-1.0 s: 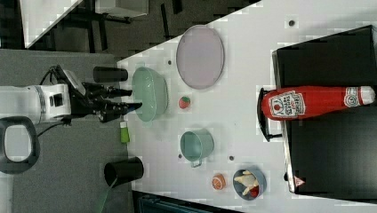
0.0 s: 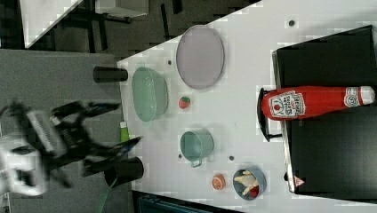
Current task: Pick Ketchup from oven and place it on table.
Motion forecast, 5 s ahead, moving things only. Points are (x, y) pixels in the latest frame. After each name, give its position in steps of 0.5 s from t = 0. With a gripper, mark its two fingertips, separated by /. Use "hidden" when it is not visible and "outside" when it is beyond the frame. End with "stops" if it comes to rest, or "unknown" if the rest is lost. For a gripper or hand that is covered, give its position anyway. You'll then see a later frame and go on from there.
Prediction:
red plush ketchup bottle: (315, 102) (315, 102) (315, 102) (315, 101) (318, 100) (318, 98) (250, 95) (182, 93) (161, 95) (190, 104) (218, 113)
black robot gripper: (120, 105)/(142, 138) (205, 98)/(217, 138) (274, 89)/(278, 134) (288, 78)/(292, 120) (292, 81)/(296, 118) (294, 84)/(298, 116) (230, 87)/(237, 114) (165, 90)/(177, 111) (147, 96)/(160, 113) (179, 105)/(189, 121) (210, 114)/(218, 128)

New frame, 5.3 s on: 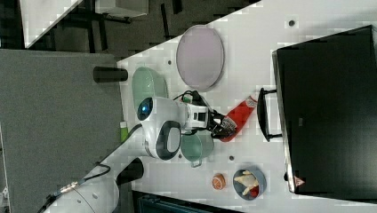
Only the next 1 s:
black robot gripper: (228, 119)/(234, 132) (186, 100)/(196, 115) (144, 81)/(158, 99)

